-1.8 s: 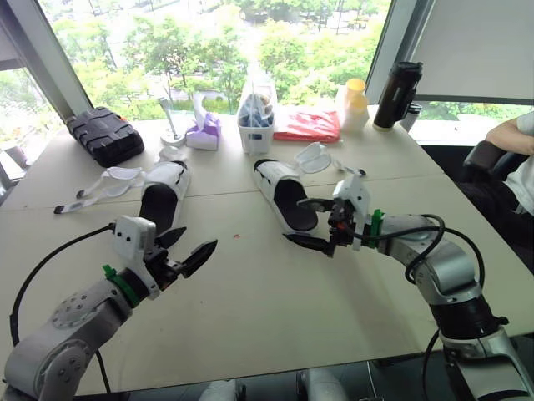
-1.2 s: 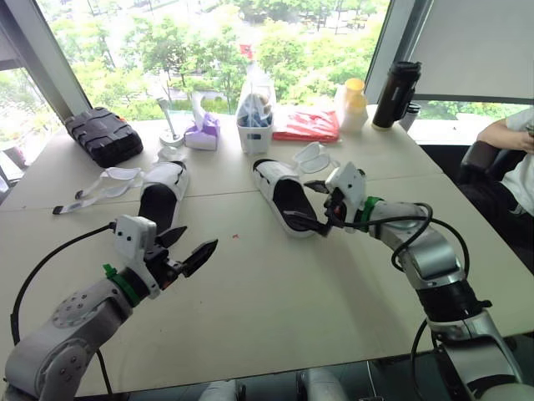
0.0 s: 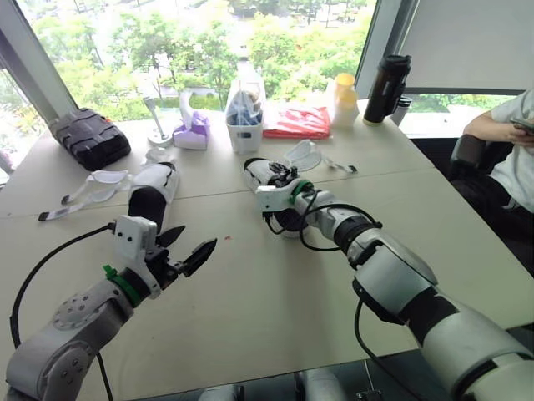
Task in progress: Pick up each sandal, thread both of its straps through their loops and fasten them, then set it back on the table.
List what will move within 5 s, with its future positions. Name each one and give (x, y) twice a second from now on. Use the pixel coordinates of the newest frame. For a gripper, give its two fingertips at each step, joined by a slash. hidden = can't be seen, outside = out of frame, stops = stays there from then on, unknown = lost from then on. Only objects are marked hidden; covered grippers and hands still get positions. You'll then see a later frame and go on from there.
white sandal with black footbed: (275, 197) (271, 198) (269, 236) (271, 286) (271, 286) (273, 286) (276, 286) stops
left gripper: (186, 226)/(218, 238) (186, 223)/(218, 236) (176, 221)/(207, 232) (181, 226)/(209, 238) (191, 248)/(215, 268) (203, 271)/(217, 287) (219, 289)/(224, 293) (226, 291)/(230, 297) (232, 294)/(236, 300) stops
right gripper: (269, 165)/(269, 187) (262, 172)/(265, 183) (253, 226)/(256, 233) (256, 277)/(259, 282) (262, 252)/(276, 273) (288, 213)/(295, 248) (287, 199)/(287, 231) (265, 210)/(268, 228) (242, 220)/(249, 225) (239, 210)/(244, 212) (239, 195)/(243, 197)

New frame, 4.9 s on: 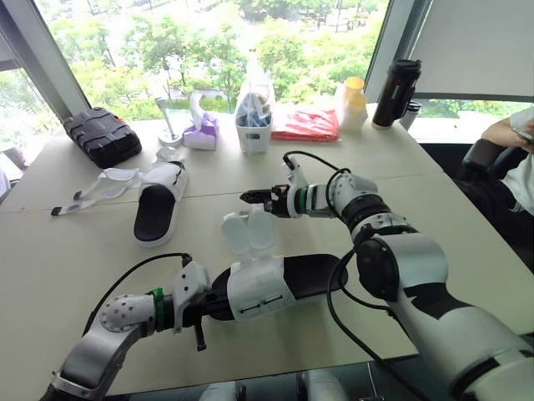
left gripper: (234, 294)/(237, 301) (234, 294)/(237, 301) (234, 294)/(238, 301) (232, 296)/(235, 304) (233, 297)/(235, 304) (237, 299)/(240, 306) (243, 298)/(245, 306) stops
right gripper: (239, 197)/(244, 200) (237, 187)/(239, 189) (257, 287)/(259, 290) (261, 307)/(264, 311) (265, 307)/(284, 330) (307, 289)/(325, 331) (330, 302)/(343, 339) (302, 322)/(305, 350) (286, 335)/(285, 343) (278, 291)/(276, 295) (270, 272)/(269, 276)

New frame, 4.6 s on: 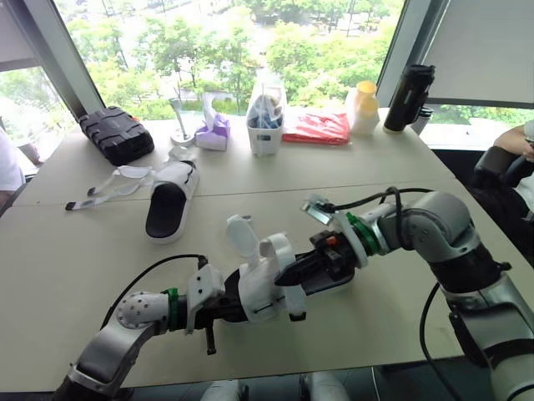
right gripper: (276, 279)/(275, 283) (269, 270)/(267, 274) (261, 261)/(259, 265) (264, 263)/(262, 266) (269, 277)/(268, 281) (275, 300)/(275, 305) (305, 288)/(310, 320) (304, 301)/(307, 332) (284, 311)/(283, 335) (291, 342)/(290, 352) (311, 372)/(311, 378)

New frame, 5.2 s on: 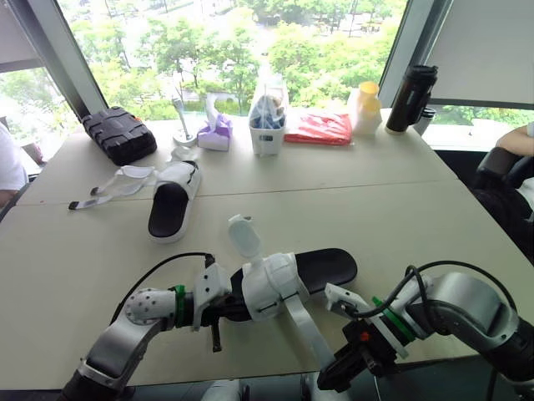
right gripper: (318, 381)/(318, 387) (300, 299)/(300, 303) (274, 275)/(273, 279) (265, 241)/(262, 258) (266, 206)/(257, 220) (251, 218)/(244, 226) (231, 226)/(227, 231) (209, 231)/(205, 234) (210, 218)/(208, 220) (221, 222)/(219, 224) (256, 285)/(260, 291)

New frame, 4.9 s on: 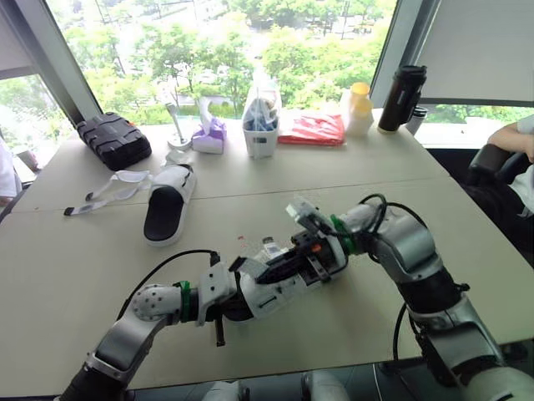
right gripper: (256, 279)/(255, 282) (258, 311)/(277, 327) (305, 324)/(337, 376) (313, 310)/(323, 348) (300, 324)/(302, 339) (268, 291)/(266, 295) (248, 273)/(246, 277) (249, 277)/(247, 280) (252, 275)/(250, 278) (251, 280)/(250, 284) (250, 285)/(249, 289)

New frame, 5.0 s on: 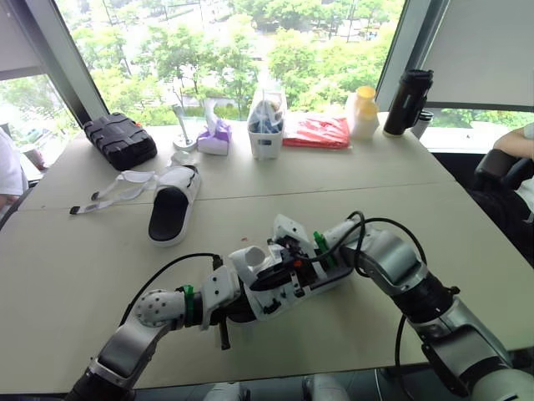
right gripper: (250, 285)/(249, 289) (258, 293)/(258, 297) (265, 302)/(266, 305) (286, 302)/(291, 326) (299, 302)/(304, 343) (287, 303)/(288, 347) (279, 306)/(278, 352) (277, 313)/(276, 345) (278, 328)/(278, 337) (297, 369)/(297, 374) (297, 328)/(297, 333)

